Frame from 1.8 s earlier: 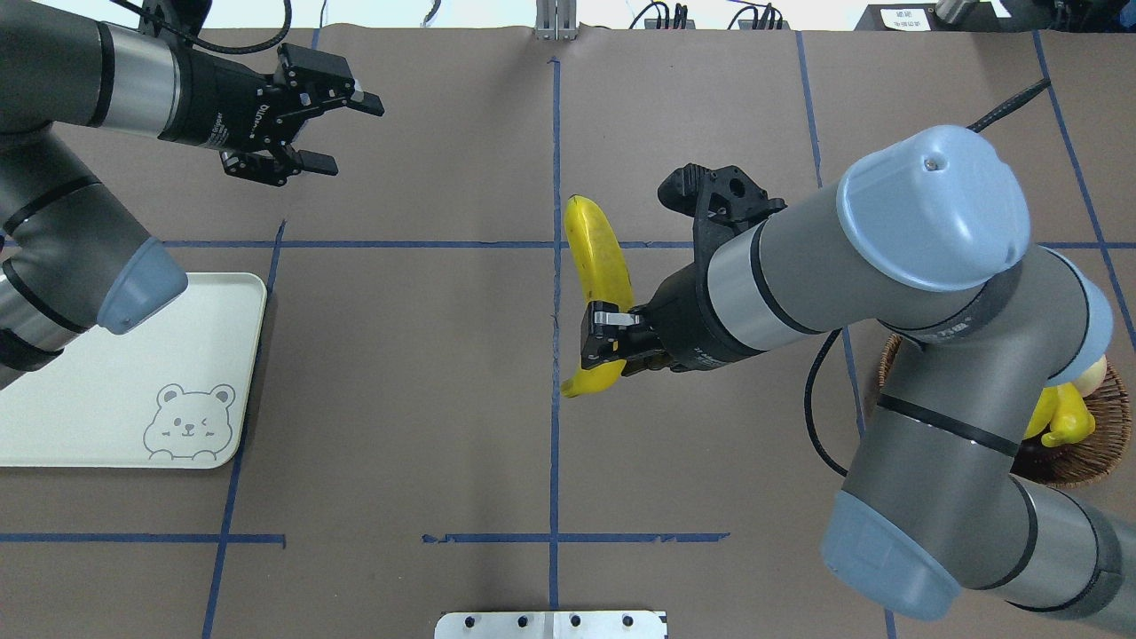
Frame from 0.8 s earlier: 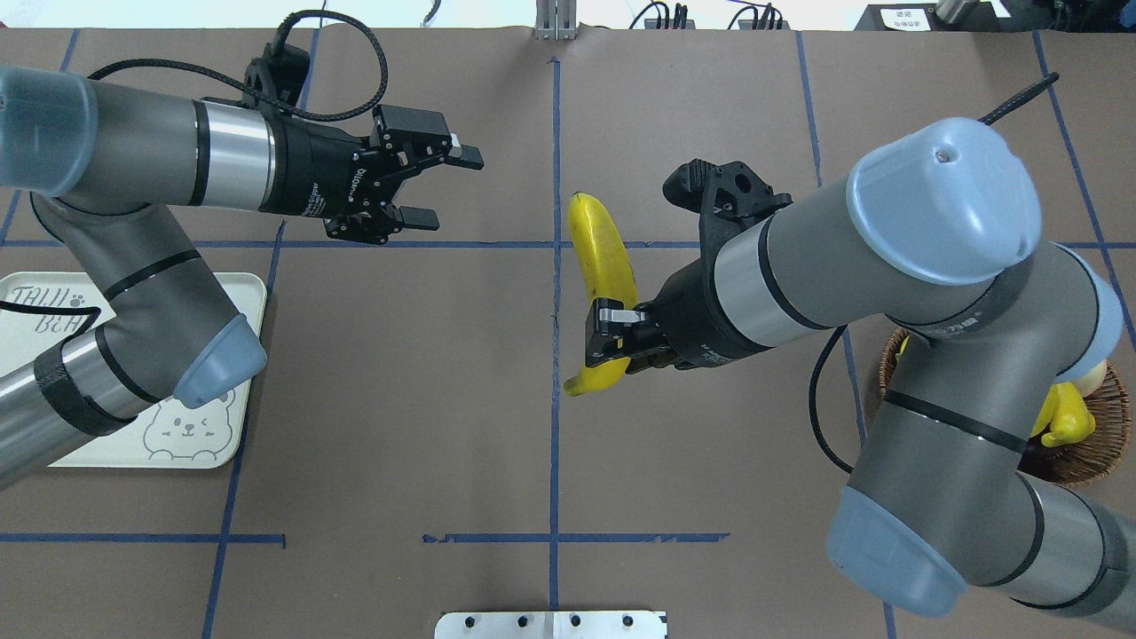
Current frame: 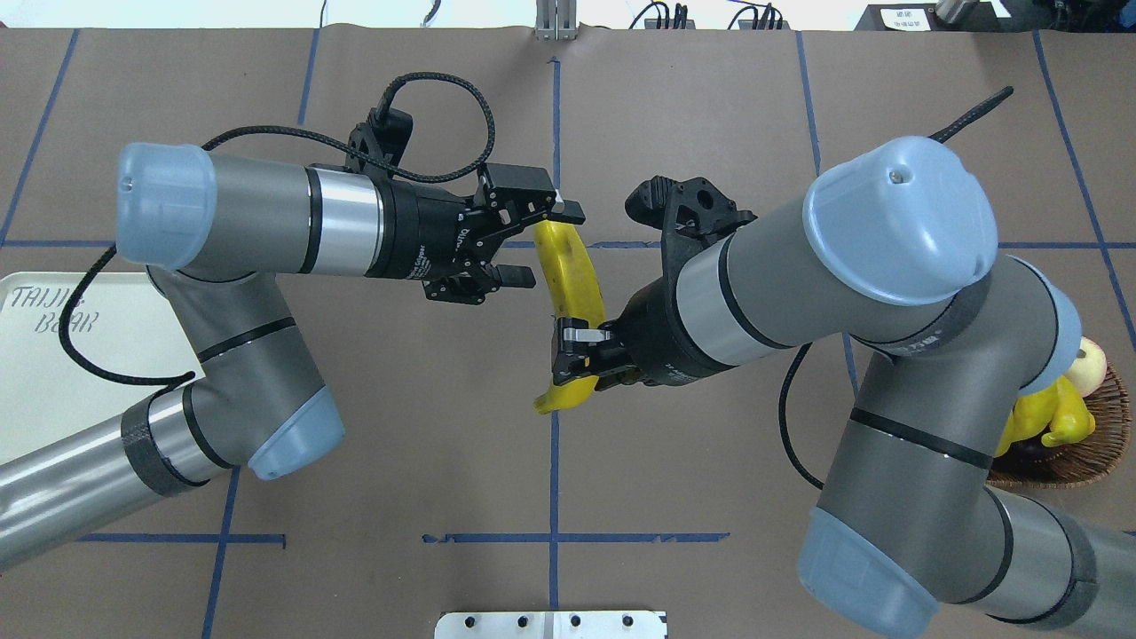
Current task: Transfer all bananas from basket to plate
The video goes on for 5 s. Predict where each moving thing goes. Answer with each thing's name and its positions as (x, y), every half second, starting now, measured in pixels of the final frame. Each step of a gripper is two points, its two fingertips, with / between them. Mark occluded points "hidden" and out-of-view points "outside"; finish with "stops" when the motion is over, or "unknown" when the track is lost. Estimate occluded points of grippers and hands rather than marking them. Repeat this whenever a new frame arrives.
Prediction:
thick yellow banana: (573, 311) (573, 311) (573, 309) (573, 312) (474, 317) (316, 329) (162, 341) (95, 341) (31, 343) stops
robot's left gripper: (535, 273)/(580, 215) (556, 282)/(595, 229) (572, 272)/(589, 250) (568, 273)/(585, 251) (497, 259)/(516, 241) (308, 282)/(332, 273) (158, 309)/(184, 302) (81, 300)/(108, 293) (33, 303)/(60, 297) (13, 318)/(49, 309) (32, 281)/(107, 263)
robot's right gripper: (559, 375)/(594, 379) (556, 375)/(591, 379) (556, 375)/(590, 379) (535, 366)/(616, 376) (555, 316)/(640, 332) (602, 274)/(685, 295) (616, 273)/(697, 294) (616, 274)/(696, 295) (617, 274)/(697, 295) (618, 273)/(698, 295) (664, 248)/(744, 274)

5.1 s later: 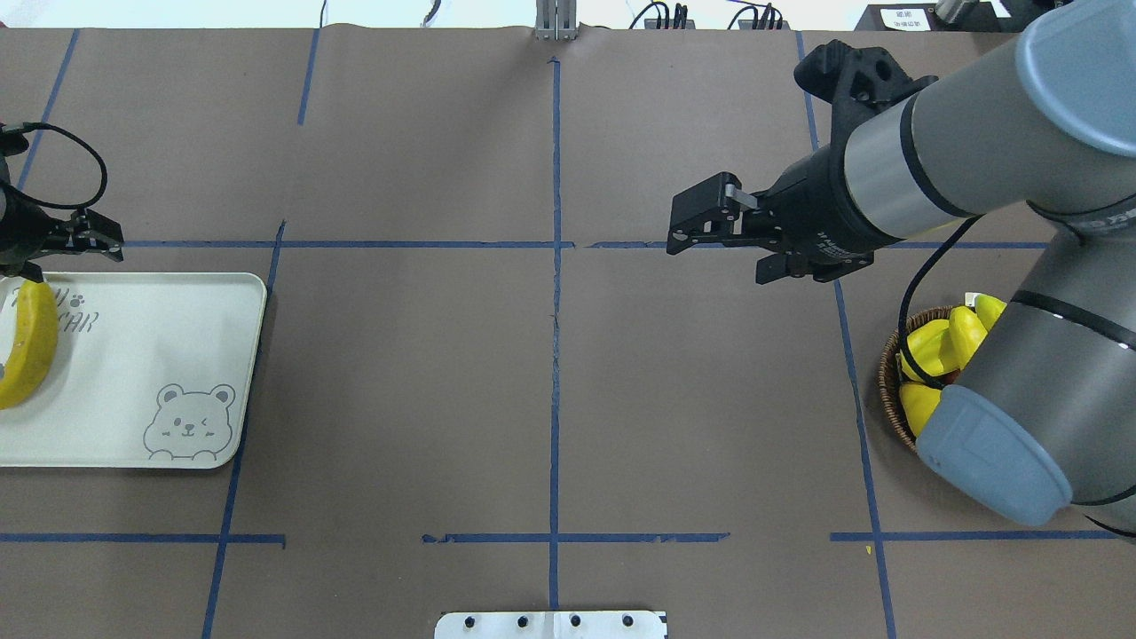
long yellow banana: (983, 382) (983, 382) (983, 382) (983, 382) (983, 382) (983, 382) (983, 382) (983, 382) (987, 381) (994, 377) (1005, 368)
robot's left gripper: (44, 274)/(118, 255) (186, 243)/(251, 213) (288, 273)/(350, 238) (313, 285)/(375, 252) (321, 285)/(382, 251) stops
robot's right gripper: (676, 248)/(757, 274) (809, 289)/(894, 305) (898, 356)/(984, 350) (920, 402)/(1004, 379) (945, 416)/(1023, 387) (949, 420)/(1020, 390) (957, 422)/(1028, 394) (963, 425)/(1027, 401) (972, 423)/(1026, 404) (982, 412)/(1030, 397) (987, 405)/(1019, 395)

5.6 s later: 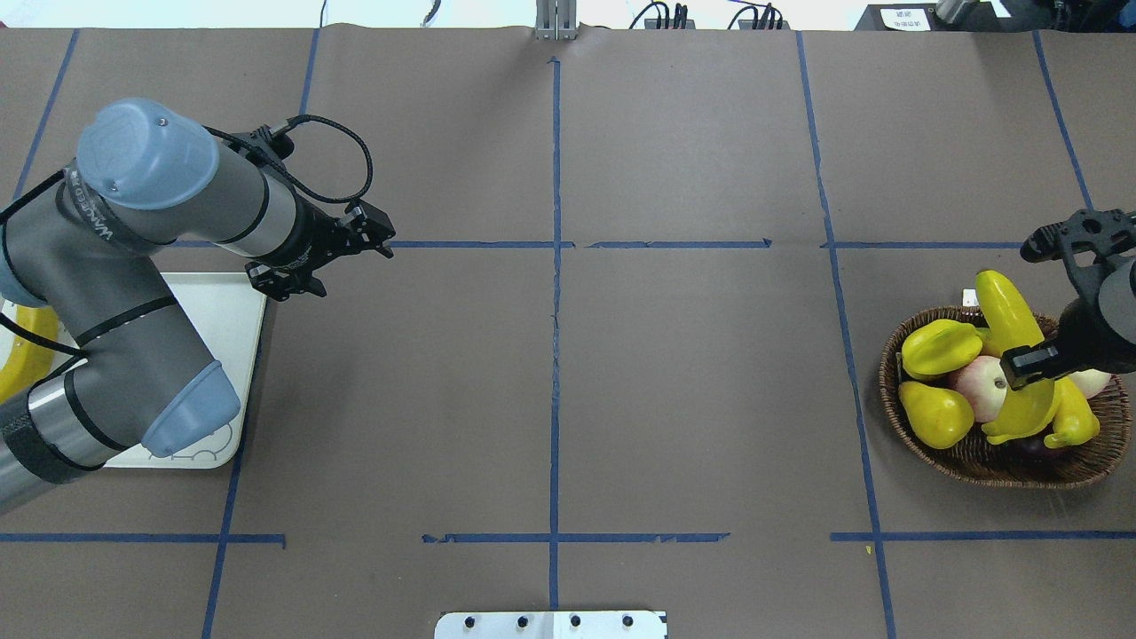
long yellow banana: (1019, 357) (970, 325) (832, 297) (751, 311) (670, 326) (589, 340) (580, 348) (579, 351) (525, 348) (394, 334) (263, 321)
robot's left gripper: (325, 288)/(386, 253) (327, 288)/(388, 254) (391, 264)/(448, 222) (477, 272)/(523, 217) (535, 289)/(584, 232) (551, 298)/(601, 242) (573, 320)/(619, 272) (587, 313)/(610, 291) (575, 305)/(597, 283) (472, 264)/(493, 244) (296, 269)/(320, 256)
robot's right gripper: (1011, 380)/(1045, 372) (967, 349)/(1000, 341) (821, 318)/(852, 312) (684, 324)/(715, 323) (613, 342)/(645, 342) (577, 362)/(610, 360) (570, 366)/(603, 364) (566, 366)/(600, 364) (546, 362)/(623, 358) (575, 348)/(654, 347) (622, 325)/(698, 329)

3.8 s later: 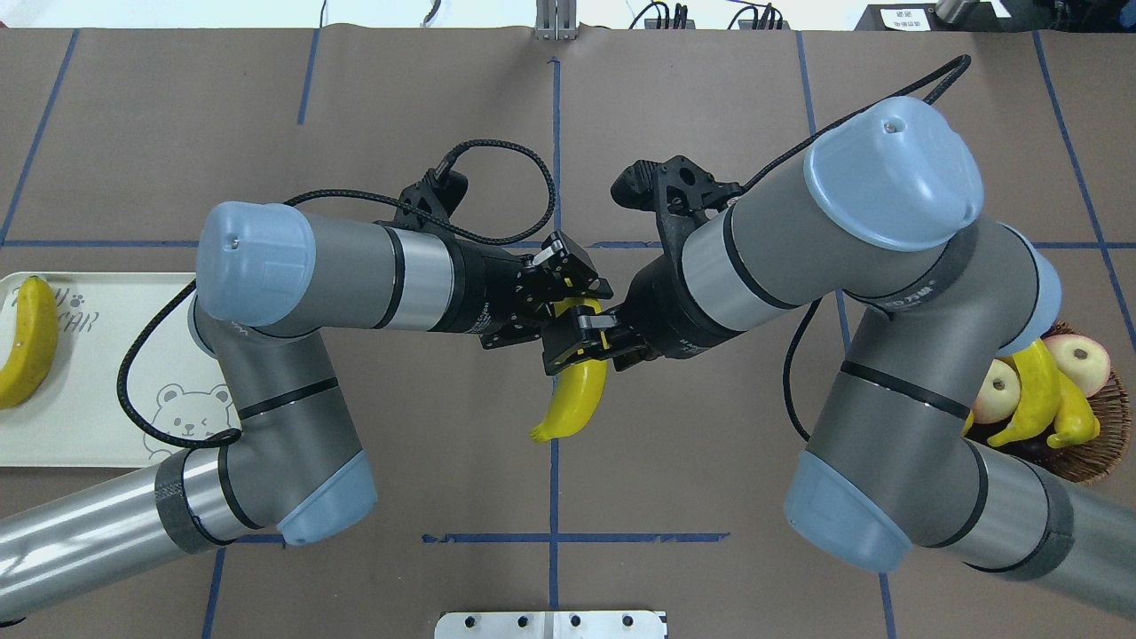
long yellow banana: (579, 353) (448, 340) (317, 327) (190, 322) (87, 352) stops
robot's left gripper: (584, 312)/(607, 290) (528, 279)/(548, 258) (373, 261)/(397, 246) (195, 294)/(221, 283) (99, 322)/(128, 313) (78, 328)/(107, 320) (58, 320)/(121, 314) (75, 298)/(149, 290) (157, 258)/(228, 235) (219, 271)/(288, 243) (233, 277)/(301, 249)
robot's right gripper: (550, 365)/(611, 361) (555, 355)/(635, 352) (606, 334)/(683, 336) (631, 319)/(707, 324) (640, 318)/(714, 324) (644, 320)/(719, 326) (666, 313)/(739, 320) (761, 307)/(833, 318) (872, 324)/(946, 342) (964, 329)/(1040, 336) (1001, 329)/(1075, 334)

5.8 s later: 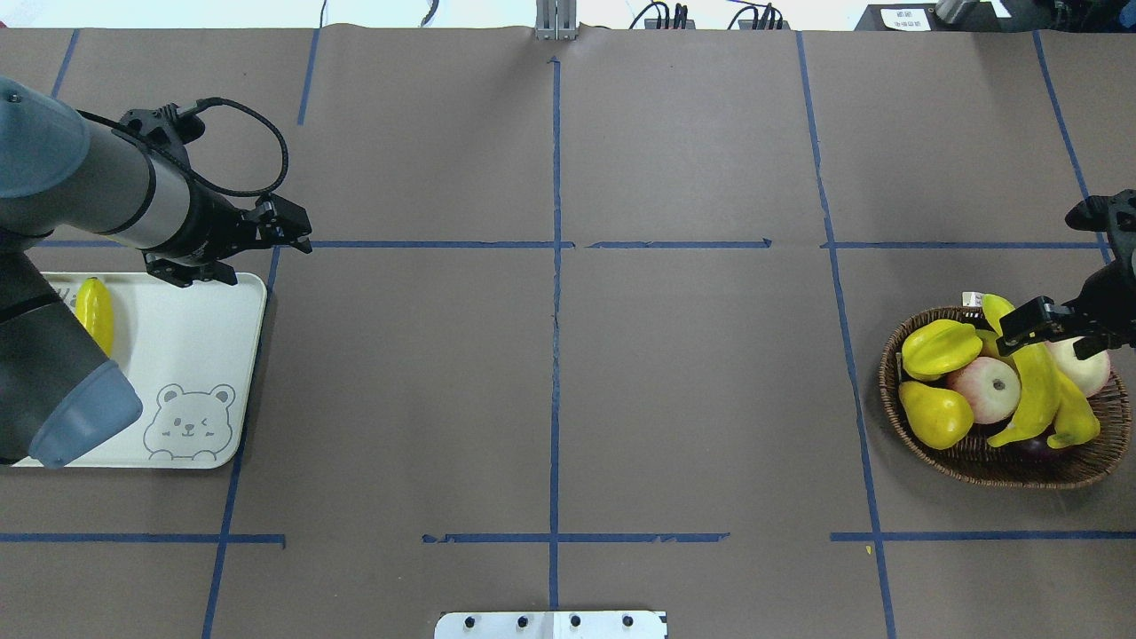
slender curved yellow banana: (1029, 375) (1029, 375) (1028, 374) (1026, 369) (1025, 351) (963, 313) (824, 287) (658, 314) (595, 340) (575, 353) (571, 361)
robot's left gripper: (238, 275)/(306, 247) (238, 275)/(306, 247) (238, 275)/(306, 246) (239, 274)/(307, 246) (238, 274)/(307, 245) (239, 273)/(307, 245) (296, 270)/(363, 241) (421, 289)/(482, 247) (496, 299)/(555, 254) (515, 318)/(574, 275) (530, 337)/(584, 300)
robot's right gripper: (1002, 348)/(1074, 351) (996, 364)/(1066, 366) (996, 374)/(1064, 375) (1005, 380)/(1052, 381) (1006, 376)/(1038, 377) (981, 315)/(1010, 316) (796, 290)/(825, 288) (644, 327)/(676, 326) (584, 357)/(617, 354) (564, 366)/(598, 363) (558, 371)/(592, 368)

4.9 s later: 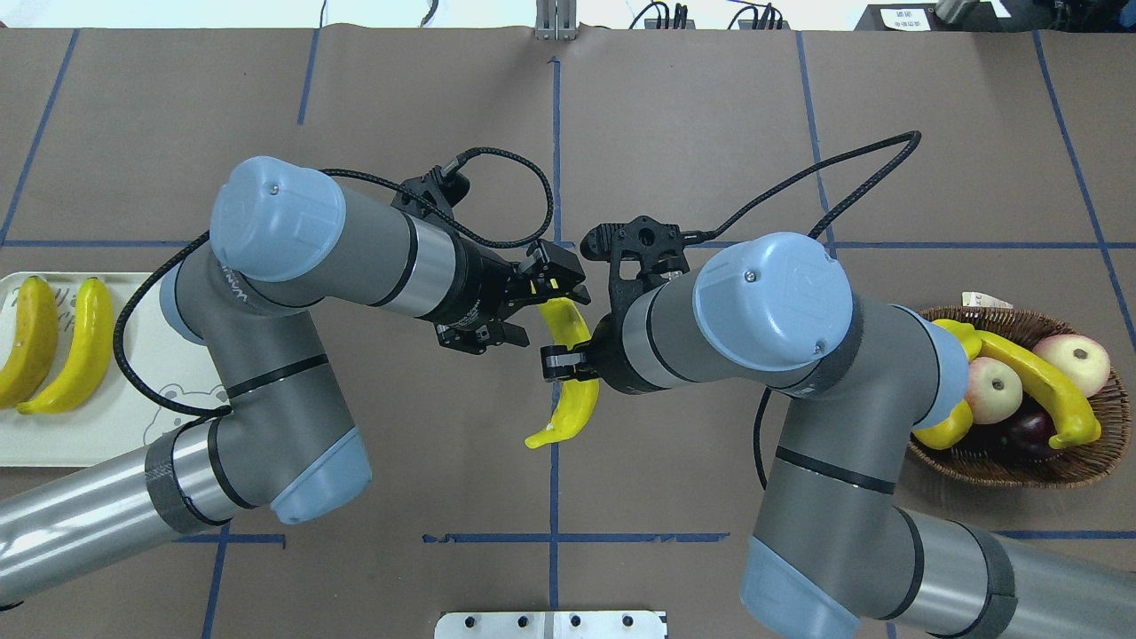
slender curved yellow banana: (572, 360) (570, 362) (564, 365) (545, 358) (456, 339) (260, 340) (157, 352) (149, 360) stops
robot's left gripper: (528, 335)/(583, 297) (539, 335)/(583, 305) (551, 328)/(574, 313) (544, 321)/(567, 306) (447, 300)/(470, 288) (249, 296)/(273, 290) (159, 322)/(186, 317) (147, 331)/(174, 326) (123, 330)/(189, 318) (142, 312)/(213, 299) (155, 302)/(226, 288)
robot's right gripper: (559, 371)/(593, 367) (557, 373)/(592, 369) (553, 379)/(589, 375) (533, 382)/(611, 373) (557, 380)/(635, 370) (579, 375)/(656, 366) (588, 367)/(665, 360) (590, 362)/(667, 355) (598, 352)/(675, 347) (730, 325)/(806, 324) (900, 312)/(973, 317)

